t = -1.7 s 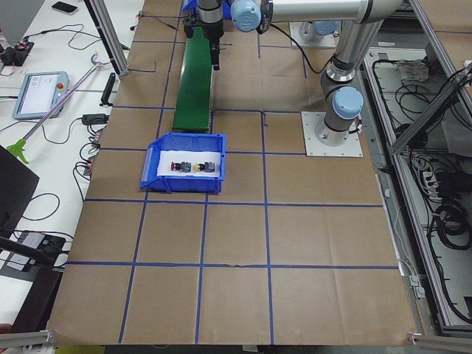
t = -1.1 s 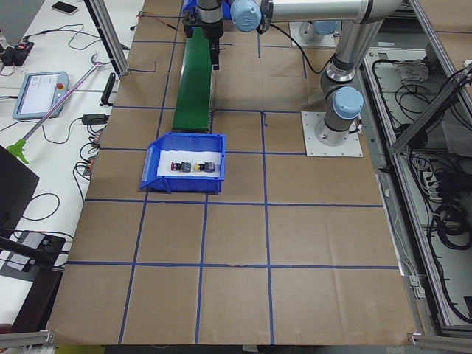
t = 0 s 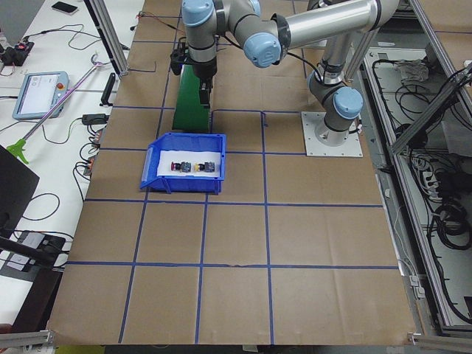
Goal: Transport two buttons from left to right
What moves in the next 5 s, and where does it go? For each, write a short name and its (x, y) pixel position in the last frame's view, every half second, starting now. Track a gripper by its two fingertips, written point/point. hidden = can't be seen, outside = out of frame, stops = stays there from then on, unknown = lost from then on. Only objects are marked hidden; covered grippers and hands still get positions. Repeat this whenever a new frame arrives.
yellow push button: (204, 167) (204, 167) (204, 167) (204, 167) (204, 167) (204, 167) (205, 167) (205, 168) (202, 166) (197, 153) (193, 130)
robot's left gripper: (208, 106)/(210, 88) (200, 138)/(203, 118) (194, 157)/(197, 137) (198, 167)/(200, 148) (202, 171)/(204, 153) (203, 173)/(205, 155) (202, 176)/(204, 158) (202, 175)/(204, 161) (200, 171)/(200, 164) (194, 161)/(195, 152) (189, 141)/(191, 133)

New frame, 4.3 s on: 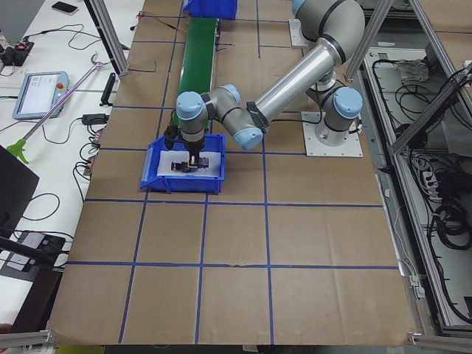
yellow push button: (198, 163) (195, 140) (191, 117) (192, 105) (195, 97) (196, 103) (196, 102) (197, 99) (197, 96) (197, 93) hidden
robot's left gripper: (196, 166)/(197, 158) (192, 152)/(193, 144) (188, 123)/(190, 116) (191, 101)/(192, 94) (194, 101)/(195, 94) (195, 107)/(196, 101) (191, 108)/(193, 96) (186, 98)/(188, 83) (183, 88)/(186, 73) (180, 114)/(182, 96) (180, 146)/(183, 126)

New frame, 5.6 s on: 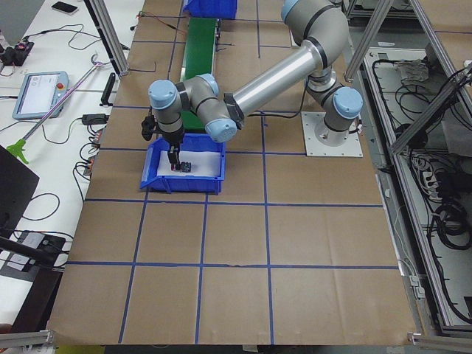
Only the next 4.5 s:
yellow push button: hidden (198, 80) (199, 77) (199, 73) (199, 70) hidden hidden (201, 60) hidden hidden
red push button: (181, 167) (181, 167) (179, 164) (177, 161) (175, 158) (177, 138) (180, 116) (183, 97) (187, 103) (190, 108)
robot's left gripper: (178, 162)/(181, 143) (182, 173)/(184, 155) (184, 175)/(186, 158) (182, 172)/(183, 164) (177, 163)/(179, 155) (181, 145)/(183, 136) (182, 121)/(182, 113) (188, 101)/(187, 94) (192, 109)/(192, 103) (194, 113)/(193, 107)

